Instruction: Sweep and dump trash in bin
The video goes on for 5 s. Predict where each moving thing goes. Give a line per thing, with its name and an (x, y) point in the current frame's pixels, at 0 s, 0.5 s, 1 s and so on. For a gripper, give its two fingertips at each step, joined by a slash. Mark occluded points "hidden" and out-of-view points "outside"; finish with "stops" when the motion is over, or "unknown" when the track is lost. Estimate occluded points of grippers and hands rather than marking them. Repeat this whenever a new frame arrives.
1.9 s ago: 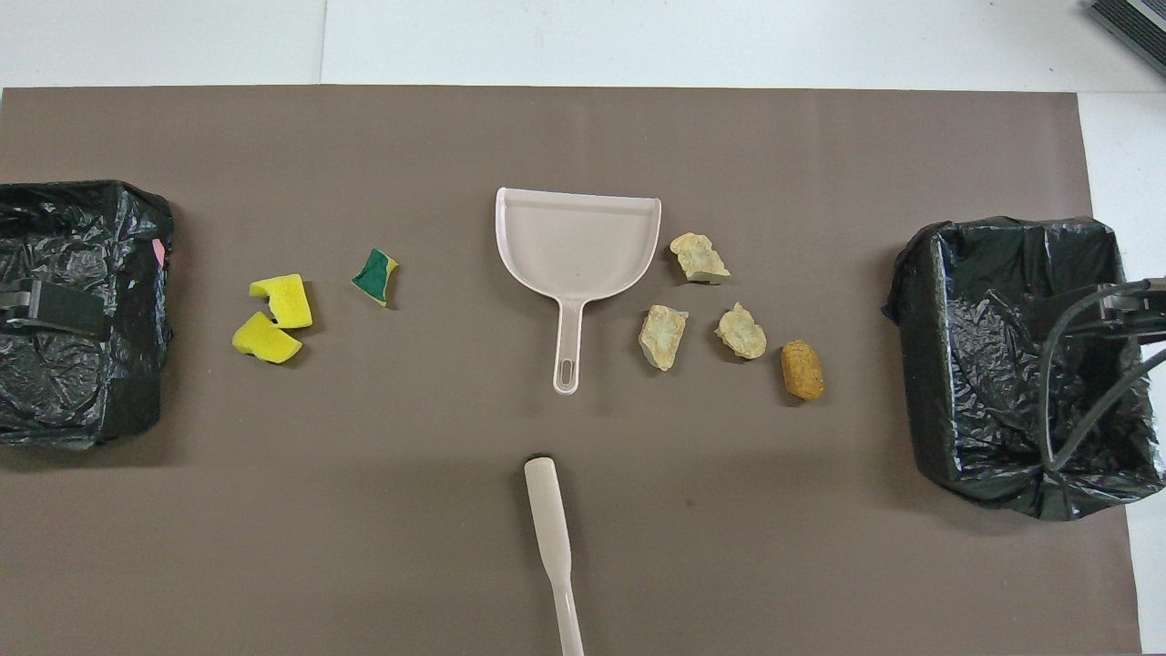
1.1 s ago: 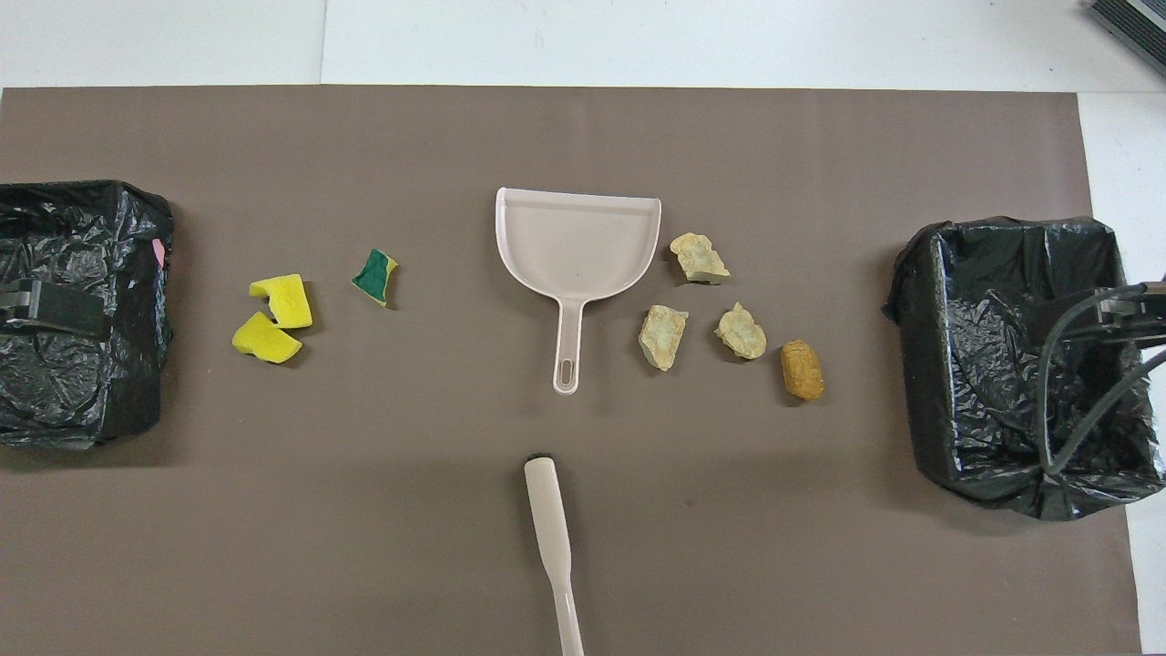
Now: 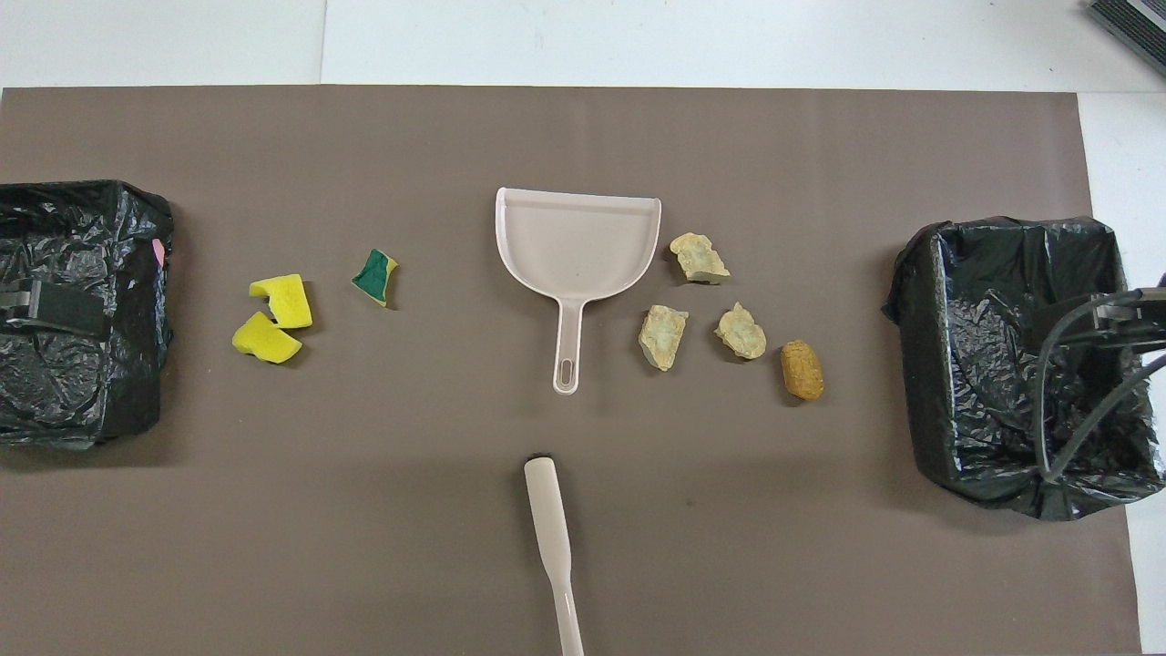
robot's left gripper: (96, 327)/outside (96, 327)/outside (96, 327)/outside (96, 327)/outside (96, 327)/outside (96, 327)/outside (96, 327)/outside (96, 327)/outside (133, 343)/(22, 340) (201, 357)/(101, 350) (339, 426)/(248, 416)

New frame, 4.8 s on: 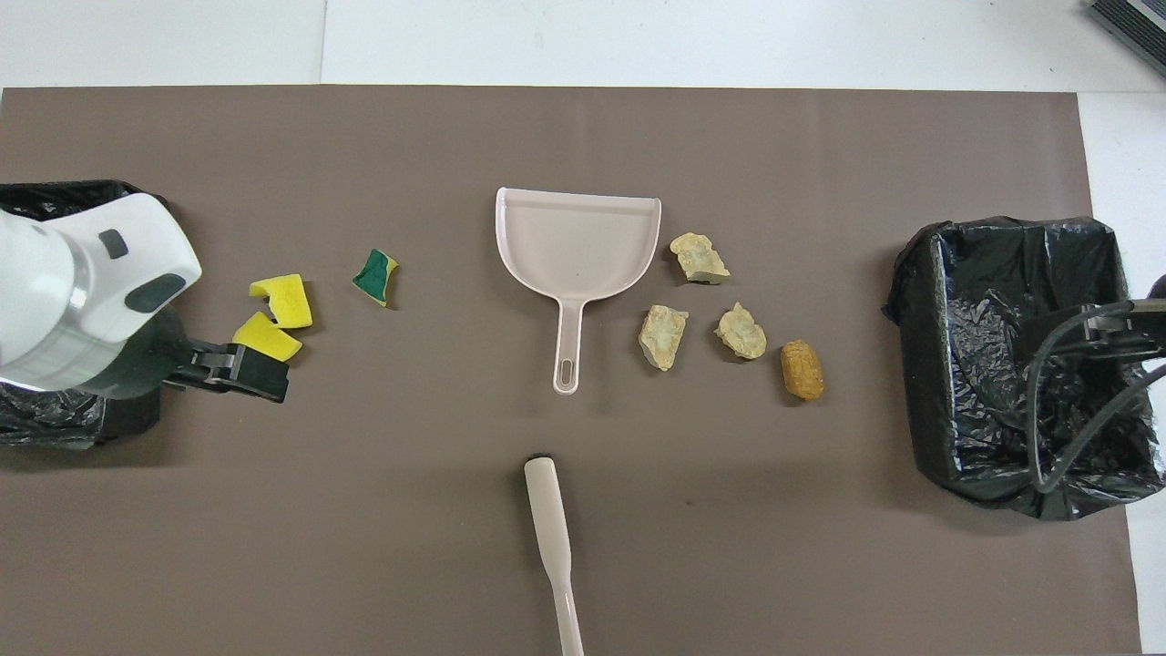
beige hand brush: (554, 559) (554, 559) (554, 559) (555, 559) (556, 560) (554, 558) (540, 548) (491, 510) (343, 410) (240, 365) (199, 360)
robot's left gripper: (281, 390)/(189, 380) (449, 499)/(359, 496) (580, 581)/(504, 584) (604, 597)/(535, 604) (620, 605)/(553, 610) (607, 606)/(558, 611) (573, 596)/(554, 600) (519, 554)/(498, 557) (326, 447)/(305, 446) (237, 405)/(215, 405) (202, 400)/(180, 403)
robot's right gripper: (1121, 350)/(1023, 348) (1118, 358)/(1020, 356) (1119, 359)/(1021, 358) (1119, 360)/(1020, 358) (1117, 361)/(1019, 360) (1117, 361)/(1019, 360) (1047, 357)/(954, 363) (883, 336)/(800, 337) (726, 335)/(653, 326) (620, 353)/(550, 344) (587, 344)/(523, 341)

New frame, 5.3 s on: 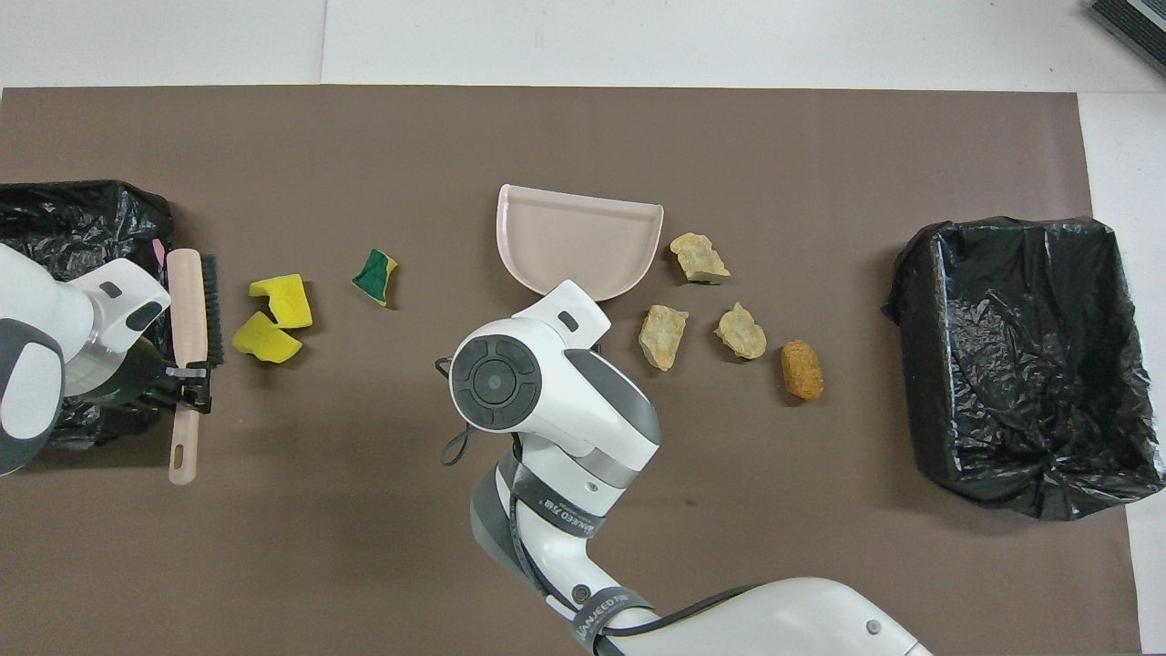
beige dustpan: (576, 270) (563, 266) (582, 244) (572, 266) (556, 308) (565, 319) (560, 329) (556, 339) stops
beige hand brush: (189, 361) (197, 361) (197, 369) (201, 385) (207, 389) (210, 384) (234, 388) (292, 372) (367, 370) (454, 405) (505, 437)
L-shaped yellow sponge piece: (282, 299) (282, 299) (282, 299) (282, 299) (282, 299) (282, 299) (291, 297) (336, 284) (412, 267) (474, 266) (475, 276)
yellow sponge piece: (266, 339) (266, 339) (266, 339) (266, 339) (266, 339) (266, 339) (280, 338) (339, 337) (406, 351) (468, 374) hidden
green and yellow sponge piece: (375, 277) (375, 277) (375, 277) (375, 277) (375, 277) (375, 277) (375, 277) (392, 273) (459, 252) (510, 226) (510, 226)
robot's left gripper: (202, 402)/(180, 405) (208, 403)/(187, 406) (210, 409)/(188, 413) (217, 424)/(196, 429) (229, 428)/(209, 433) (230, 419)/(210, 424) (240, 426)/(220, 431) (315, 407)/(295, 409) (374, 407)/(355, 406) (459, 444)/(440, 442) (522, 478)/(503, 477)
robot's right gripper: (572, 346)/(520, 344) (567, 342)/(544, 341) (590, 326)/(565, 325) (618, 343)/(593, 353) (639, 353)/(625, 375) (656, 324)/(650, 348) (647, 323)/(645, 347) stops

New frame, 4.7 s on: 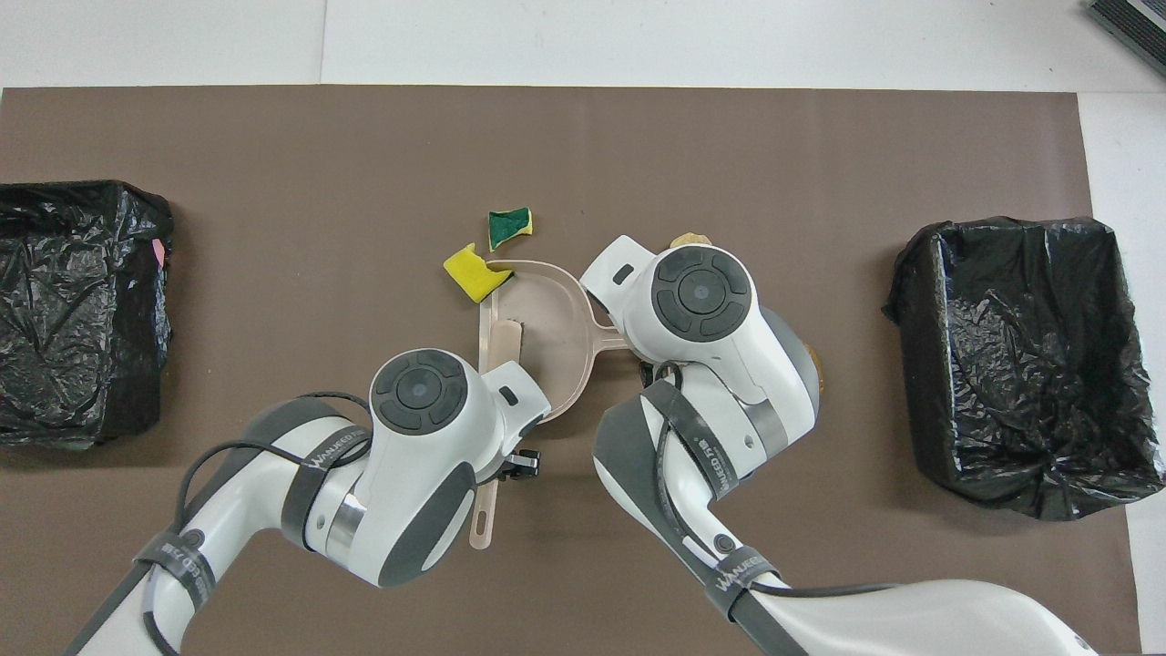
beige dustpan: (556, 341) (557, 346) (561, 348) (571, 350) (630, 349) (688, 323) (717, 308) (708, 335) (695, 349) (693, 329) (683, 307)
beige hand brush: (496, 430) (514, 443) (447, 340) (465, 276) (456, 239) (452, 227) (438, 236) (426, 254) (446, 274) (482, 287) (505, 299)
L-shaped yellow sponge piece: (475, 273) (475, 279) (479, 282) (486, 283) (539, 285) (592, 270) (617, 256) (618, 255) (618, 253) (617, 251) (604, 255)
yellow sponge piece: hidden hidden (505, 383) (512, 384) (573, 383) (630, 354) (655, 336) (644, 361) (632, 370) (631, 346) (621, 326)
green and yellow sponge piece: (510, 226) (510, 226) (510, 226) (510, 226) (510, 226) (511, 224) (498, 215) (483, 208) (500, 219) (538, 234) (564, 246)
pale beige stone: (698, 257) (698, 257) (698, 257) (698, 257) (698, 257) hidden hidden (722, 266) (722, 266) (723, 266) hidden
robot's left gripper: (500, 468)/(481, 466) (520, 482)/(499, 480) (441, 385)/(422, 379) (444, 318)/(428, 307) (418, 267)/(405, 252) (423, 269)/(412, 255) (418, 270)/(406, 257) (403, 300)/(387, 293) (431, 317)/(415, 311) (478, 328)/(463, 320) (492, 337)/(477, 329)
robot's right gripper: (643, 322)/(645, 346) (645, 325)/(647, 349) (649, 326)/(651, 349) (653, 329)/(654, 352) (711, 323)/(714, 347) (791, 303)/(792, 328) (819, 298)/(814, 322) (808, 332)/(805, 357) (777, 356)/(772, 381) (808, 330)/(800, 355) (781, 314)/(774, 338)

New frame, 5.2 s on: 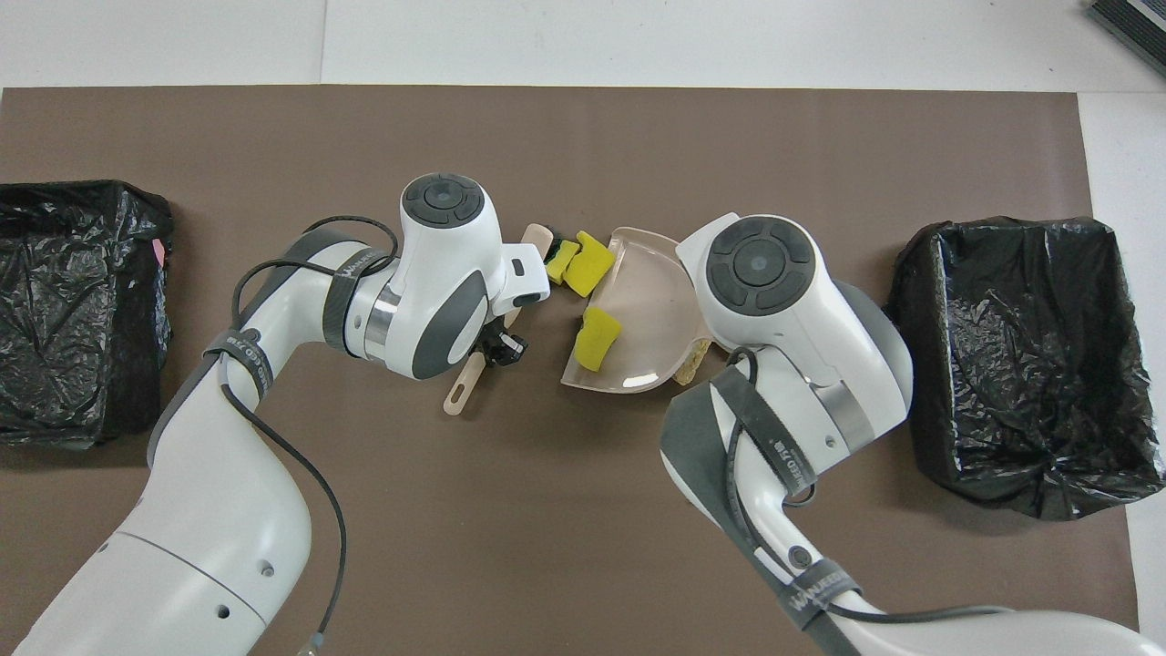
beige dustpan: (658, 317) (616, 337) (592, 337) (594, 323) (595, 320) (591, 313) (598, 312) (605, 313) (614, 313) (667, 319) (794, 301)
beige hand brush: (501, 315) (511, 327) (522, 339) (520, 354) (513, 363) (542, 393) (548, 410) (523, 440) (500, 460) (471, 472) (524, 497)
L-shaped yellow sponge piece: (587, 264) (592, 283) (601, 297) (601, 296) (598, 297) (595, 296) (598, 298) (607, 303) (614, 304) (667, 305) (797, 288)
yellow sponge piece: (596, 337) (558, 359) (547, 361) (555, 357) (555, 355) hidden hidden hidden (574, 348) (623, 361) (749, 345)
green and yellow sponge piece: (561, 259) (570, 277) (579, 292) hidden hidden hidden hidden (590, 328) (596, 328) (651, 332) (783, 316)
robot's left gripper: (489, 358)/(474, 350) (499, 371)/(484, 363) (510, 379)/(494, 370) (509, 391)/(491, 384) (506, 401)/(487, 394) (538, 430)/(518, 424) (550, 448)/(529, 444) (523, 476)/(502, 472) (506, 495)/(484, 491) (469, 510)/(445, 507) (540, 539)/(519, 540)
robot's right gripper: (752, 322)/(746, 347) (709, 345)/(704, 369) (683, 337)/(679, 361) (688, 319)/(686, 344) (689, 308)/(689, 332) (684, 303)/(683, 327) (692, 301)/(692, 325) (701, 298)/(701, 322) (704, 296)/(705, 320) (765, 295)/(768, 320) (911, 273)/(914, 300)

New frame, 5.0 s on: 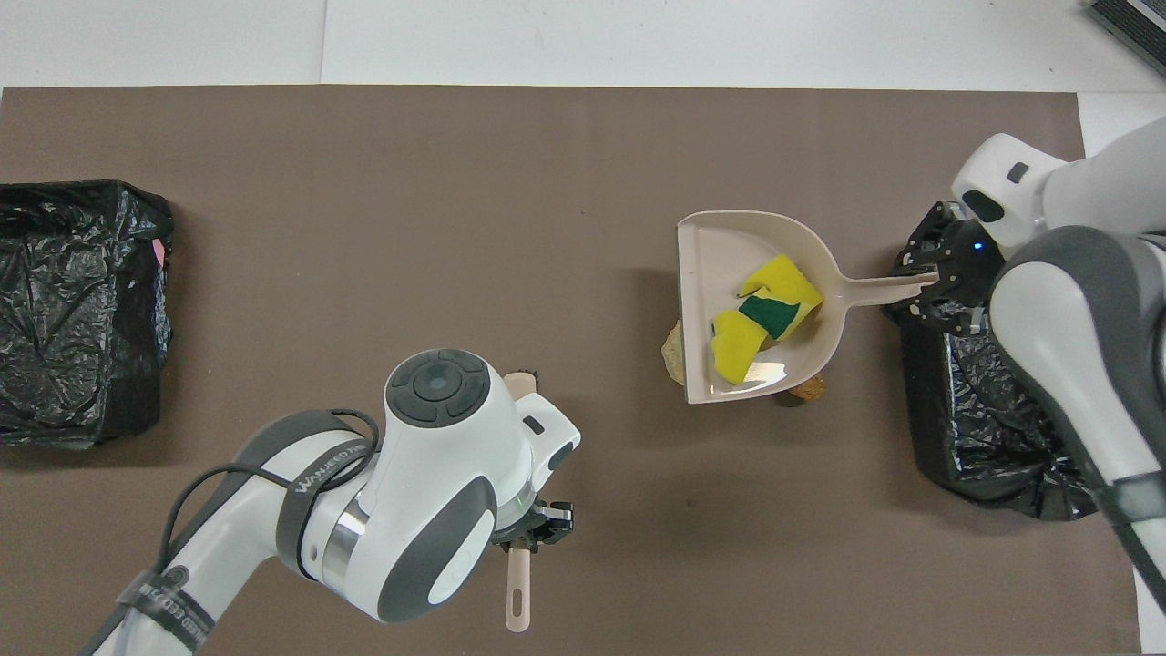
beige dustpan: (780, 301) (954, 306) (1076, 341) (1149, 354) (1151, 343) (1159, 355) (1105, 314) (986, 254) (827, 215) (676, 237) (561, 266)
beige hand brush: (521, 496) (557, 516) (565, 530) stops
L-shaped yellow sponge piece: (783, 288) (950, 286) (1073, 316) (1138, 321) (1041, 296) (1042, 313) (1042, 313) (1042, 313) hidden (1042, 313) (1042, 313)
yellow sponge piece: (736, 344) (899, 348) (1025, 382) (1095, 394) (1061, 383) (1087, 386) hidden (1075, 381) hidden (1075, 381) (1075, 381)
green and yellow sponge piece: (769, 315) (939, 319) (1064, 352) (1126, 359) (1025, 338) (1020, 346) (1020, 346) (1020, 346) hidden (1020, 346) (1020, 346)
robot's left gripper: (532, 540)/(511, 540) (572, 555)/(552, 557) (581, 575)/(561, 575) (594, 576)/(544, 577) (564, 514)/(488, 519) (403, 395)/(315, 401) (159, 328)/(57, 338) (54, 307)/outside (46, 309)/outside stops
robot's right gripper: (894, 276)/(898, 303) (1081, 272)/(1086, 300) outside outside outside outside outside (1126, 301)/(1104, 324) (897, 281)/(870, 291) (698, 311)/(672, 315) (571, 332)/(547, 333)

